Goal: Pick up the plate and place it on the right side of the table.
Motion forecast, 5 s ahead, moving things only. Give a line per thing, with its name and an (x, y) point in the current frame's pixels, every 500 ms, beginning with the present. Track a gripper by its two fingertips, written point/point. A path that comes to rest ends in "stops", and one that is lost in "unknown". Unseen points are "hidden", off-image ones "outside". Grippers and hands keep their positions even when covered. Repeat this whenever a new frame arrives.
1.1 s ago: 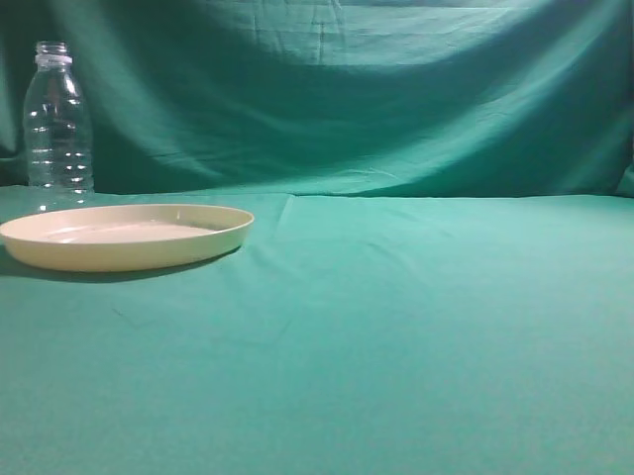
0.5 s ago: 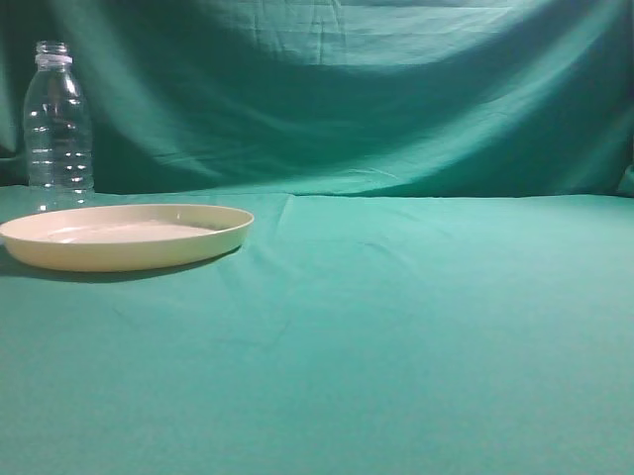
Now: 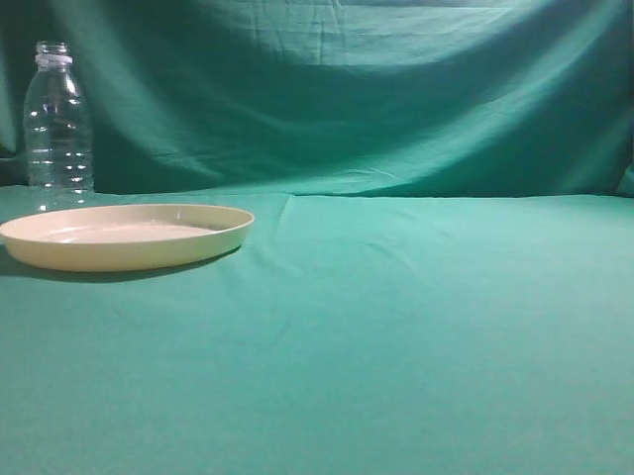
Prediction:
cream round plate: (127, 237) (127, 237) (127, 237) (127, 237) (127, 237) (124, 238) (151, 229) (257, 219) (399, 230) (541, 240) (592, 243)
black robot gripper: outside outside outside outside (221, 174)/(273, 172) (212, 225)/(269, 222) (255, 207)/(272, 209) (291, 175)/(302, 175) outside outside outside

